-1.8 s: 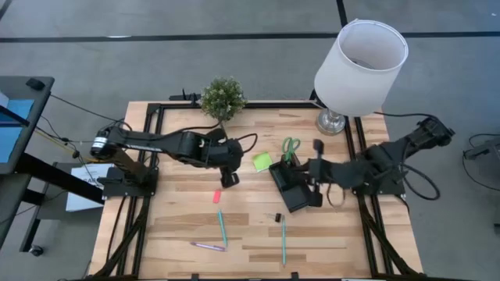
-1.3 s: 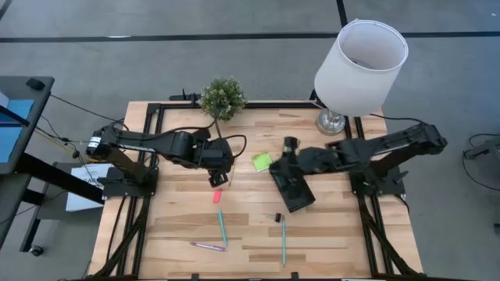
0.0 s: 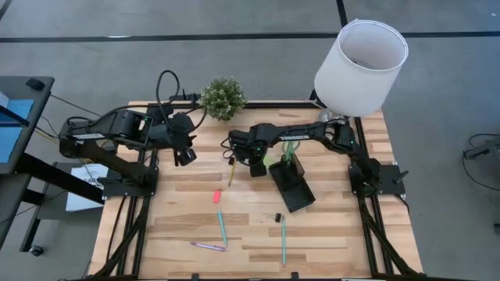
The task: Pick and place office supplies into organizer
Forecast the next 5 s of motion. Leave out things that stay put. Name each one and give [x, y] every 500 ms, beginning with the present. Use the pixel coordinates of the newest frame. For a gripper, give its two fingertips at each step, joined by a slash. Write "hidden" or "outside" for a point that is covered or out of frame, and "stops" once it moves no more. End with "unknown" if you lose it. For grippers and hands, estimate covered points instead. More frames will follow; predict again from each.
green sticky note pad: [262, 162] [262, 162] [260, 163] [258, 166] [255, 169] [273, 177] [291, 186] [304, 193] [301, 196] [298, 198] [297, 199]
robot's left gripper: [191, 127]/[195, 135] [191, 127]/[195, 135] [191, 127]/[195, 135] [191, 127]/[195, 135] [191, 127]/[195, 135] [191, 126]/[195, 133] [189, 126]/[194, 134] [188, 123]/[194, 130] [187, 119]/[193, 126] [189, 121]/[195, 127] [206, 155]/[211, 160]
robot's right gripper: [253, 163]/[252, 158] [253, 158]/[253, 153] [251, 161]/[251, 156] [254, 162]/[253, 158] [246, 162]/[246, 162] [252, 173]/[252, 173] [295, 167]/[295, 167] [309, 184]/[309, 184] [302, 182]/[303, 182] [297, 189]/[303, 185] [286, 167]/[292, 162]

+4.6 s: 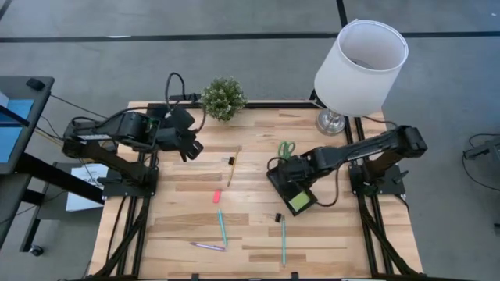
yellow pencil: [234, 166] [234, 166] [234, 166] [234, 166] [234, 166] [234, 166] [234, 166] [234, 166] [234, 166] [236, 167] [245, 167]
robot's left gripper: [190, 123]/[196, 129] [213, 166]/[218, 171] [220, 190]/[225, 195] [225, 183]/[231, 187] [225, 183]/[231, 186] [227, 183]/[230, 185] [233, 186]/[238, 189] [232, 182]/[239, 186] [230, 185]/[238, 188] [228, 185]/[233, 187] [229, 184]/[230, 184]
robot's right gripper: [293, 190]/[300, 185] [286, 162]/[292, 158] [283, 166]/[289, 162] [284, 166]/[290, 162] [278, 149]/[283, 145] stops

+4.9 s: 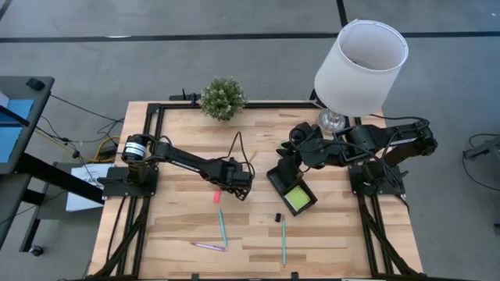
yellow pencil: [245, 168] [243, 166] [246, 161] [259, 159] [275, 160] [280, 165] [284, 165] [289, 165] [293, 166] [292, 163] [291, 162]
robot's left gripper: [230, 185]/[230, 185] [229, 184]/[229, 184] [225, 177]/[225, 177] [233, 139]/[233, 139] [258, 138]/[258, 138] [269, 145]/[269, 145] [274, 149]/[274, 149] [277, 141]/[277, 141] [290, 144]/[290, 144] [285, 137]/[285, 137] [286, 138]/[286, 138]
robot's right gripper: [277, 150]/[282, 145] [282, 158]/[285, 152] [282, 155]/[286, 149] [290, 143]/[295, 138] [307, 148]/[312, 141] [308, 150]/[312, 143] [308, 153]/[313, 146] [308, 153]/[313, 146] stops

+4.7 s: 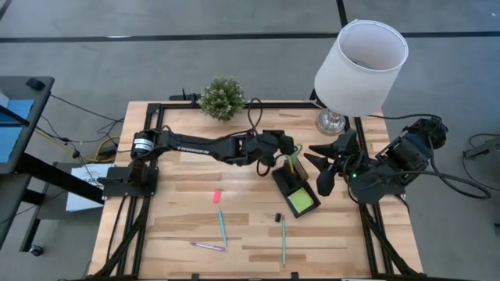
robot's left gripper: [284, 132]/[283, 132] [287, 141]/[287, 141] [294, 134]/[294, 134] [263, 131]/[264, 134] [239, 147]/[242, 155] [261, 181]/[261, 190] [273, 202]/[271, 210] [277, 208]/[274, 217] [280, 207]/[276, 220] [281, 209]/[278, 223] [283, 211]/[279, 224]
robot's right gripper: [305, 154]/[309, 148] [305, 154]/[309, 148] [305, 154]/[310, 147] [314, 176]/[316, 169] [315, 204]/[311, 196] [313, 195]/[310, 187] [304, 183]/[302, 176] stops

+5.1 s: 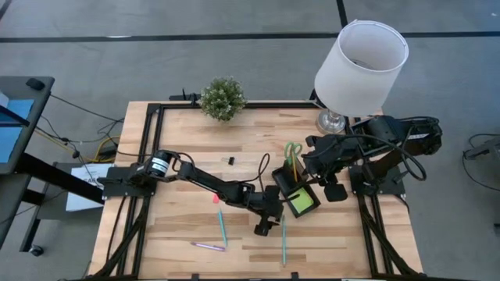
black binder clip: [277, 218] [277, 218] [277, 219] hidden hidden hidden [280, 177] stops
robot's left gripper: [283, 211]/[280, 224] [282, 209]/[279, 222] [280, 214]/[279, 222] [283, 190]/[283, 198] [282, 173]/[285, 181] [278, 167]/[283, 178] [242, 146]/[243, 157] [239, 162]/[237, 172] [235, 155]/[232, 164] stops
robot's right gripper: [305, 184]/[303, 176] [305, 184]/[303, 176] [305, 183]/[303, 176] [307, 184]/[305, 176] [308, 183]/[306, 176] [308, 183]/[305, 175] [306, 183]/[303, 176] [303, 181]/[301, 174] [294, 174]/[293, 166] [286, 173]/[286, 166] [287, 173]/[286, 166]

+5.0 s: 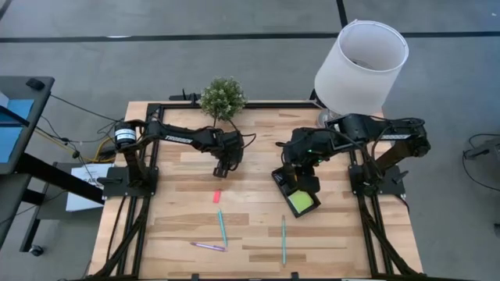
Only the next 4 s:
robot's left gripper: [234, 157]/[232, 166] [235, 158]/[233, 165] [235, 162]/[235, 163] [220, 162]/[220, 167] [212, 168]/[216, 175] [212, 173]/[217, 179] stops
robot's right gripper: [287, 173]/[286, 166] [287, 173]/[287, 166] [288, 173]/[287, 166] [288, 173]/[287, 166] [294, 177]/[292, 170] [296, 179]/[293, 172] [293, 179]/[291, 172] stops

